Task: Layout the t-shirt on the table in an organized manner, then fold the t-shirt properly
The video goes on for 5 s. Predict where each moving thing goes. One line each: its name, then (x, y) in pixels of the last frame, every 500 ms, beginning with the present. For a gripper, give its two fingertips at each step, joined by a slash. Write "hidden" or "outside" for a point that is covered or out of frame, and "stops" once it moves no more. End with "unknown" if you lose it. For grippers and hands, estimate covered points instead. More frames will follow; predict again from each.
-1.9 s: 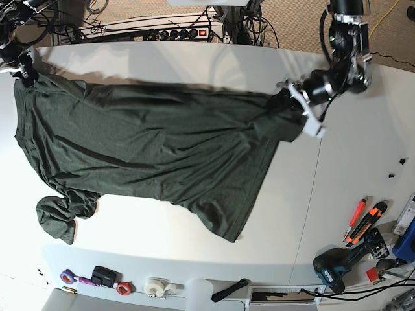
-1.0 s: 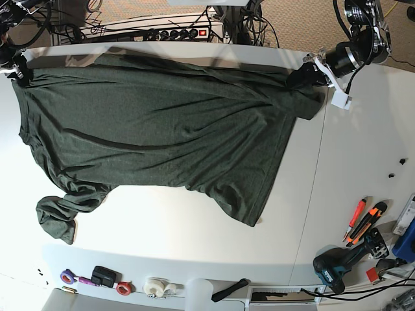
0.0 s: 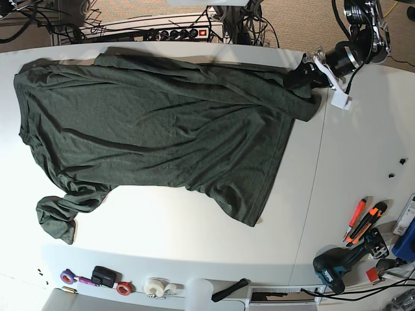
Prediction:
robot's left gripper: (297, 91)/(289, 89) (302, 97)/(293, 96) (327, 107)/(318, 106) (315, 120)/(306, 115) (269, 106)/(260, 98) (271, 108)/(261, 100) stops
robot's right gripper: outside outside outside (1, 75)/(0, 70) (55, 75)/(49, 74) (97, 60)/(91, 59) (103, 48)/(95, 46) (120, 54)/(111, 53) (115, 63)/(114, 63) (110, 95)/(110, 95) (111, 97)/(104, 96)

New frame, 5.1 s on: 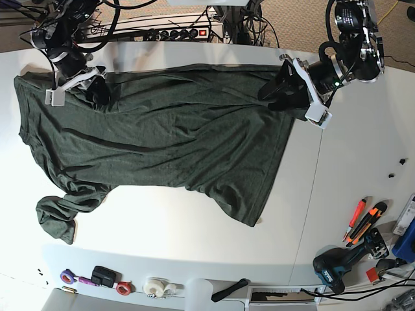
dark green shirt: (153, 135) (153, 135) (153, 135) (153, 135) (153, 134) (152, 132) (152, 130) (152, 126) (152, 124) stops
robot's left gripper: (272, 109)/(262, 101) (273, 114)/(263, 106) (284, 106)/(283, 106) (277, 114)/(277, 113) (278, 113)/(278, 112) (276, 105)/(275, 105) (275, 103)/(275, 103) (281, 98)/(280, 97) (281, 98)/(280, 97) (282, 99)/(281, 98) (278, 112)/(274, 110)
robot's right gripper: (111, 97)/(103, 96) (75, 103)/(67, 101) (28, 92)/(28, 92) (28, 88)/(27, 88) (45, 83)/(45, 83) (42, 78)/(42, 78) (43, 71)/(43, 71) (46, 66)/(46, 66) (46, 63)/(46, 63) (46, 63)/(46, 63) (40, 81)/(33, 79)

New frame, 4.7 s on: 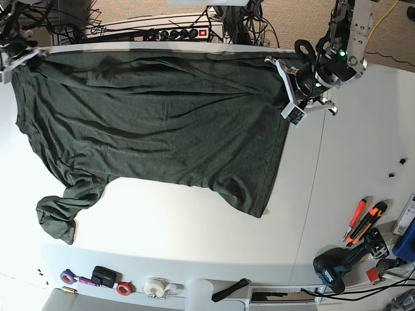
robot's left gripper: (278, 108)/(277, 107) (278, 114)/(274, 112) (278, 139)/(274, 136) (281, 148)/(277, 145) (268, 161)/(264, 158) (275, 183)/(261, 179) (279, 208)/(267, 209) (271, 205)/(261, 209) (255, 207)/(255, 207) stops
robot's right gripper: (39, 63)/(39, 63) (39, 92)/(31, 90) (32, 122)/(25, 120) (31, 126)/(24, 123) (31, 127)/(25, 124) (73, 142)/(65, 142) (95, 146)/(87, 147) (100, 146)/(91, 147) (100, 146)/(91, 147) (64, 169)/(49, 166) (47, 174)/(36, 167)

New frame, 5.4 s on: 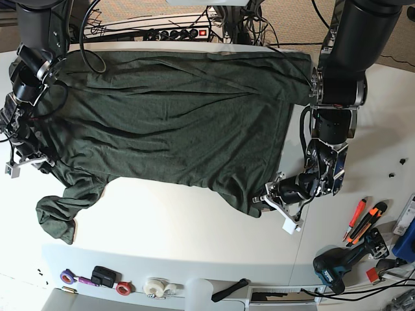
dark green shirt: (152, 122) (152, 123) (151, 123) (151, 120) (151, 115) (151, 112) (151, 109) stops
robot's left gripper: (255, 206)/(254, 206) (254, 221)/(253, 221) (263, 217)/(262, 218) (262, 194)/(262, 194) (261, 170)/(261, 170) (286, 171)/(285, 171) (285, 154)/(285, 153) (297, 165)/(291, 163) (316, 184)/(309, 182) stops
robot's right gripper: (54, 167)/(47, 162) (47, 168)/(47, 168) (49, 172)/(48, 172) (25, 148)/(25, 147) (27, 136)/(27, 136) (27, 134)/(26, 134) (30, 121)/(30, 120) (30, 128)/(25, 123) (21, 160)/(16, 154) (59, 172)/(52, 168) (64, 178)/(53, 170)

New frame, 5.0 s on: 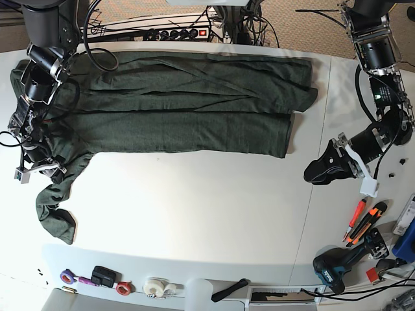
dark green shirt: (150, 108) (150, 108) (150, 107) (151, 105) (152, 105) (152, 105) (152, 105) (152, 105) (153, 104) (156, 102) (159, 101)
robot's right gripper: (64, 178)/(53, 170) (72, 176)/(71, 176) (43, 155)/(42, 155) (72, 127)/(71, 127) (115, 122)/(104, 122) (54, 175)/(42, 171) (44, 190)/(36, 182) (56, 181)/(47, 172) (79, 185)/(78, 184) (90, 182)/(89, 182) (206, 168)/(205, 169)

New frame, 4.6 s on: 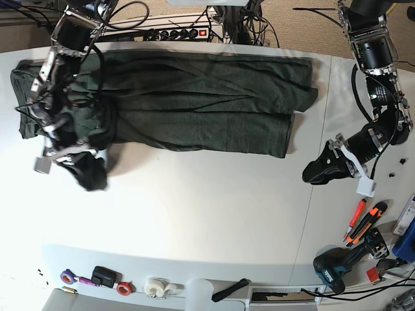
robot's left gripper: (314, 184)/(308, 182) (313, 185)/(307, 182) (313, 185)/(307, 182) (314, 186)/(307, 183) (314, 183)/(307, 181) (314, 184)/(308, 182) (314, 184)/(308, 181) (315, 184)/(308, 182) (316, 185)/(309, 183) (329, 166)/(321, 164) (321, 122)/(312, 121)
robot's right gripper: (98, 184)/(97, 184) (217, 165)/(216, 165) (253, 143)/(252, 144) (264, 104)/(258, 112) (267, 109)/(261, 117) (249, 156)/(240, 163) (250, 147)/(245, 151) (275, 131)/(274, 131) (286, 84)/(286, 86) (217, 149)/(208, 156) (69, 149)/(60, 148)

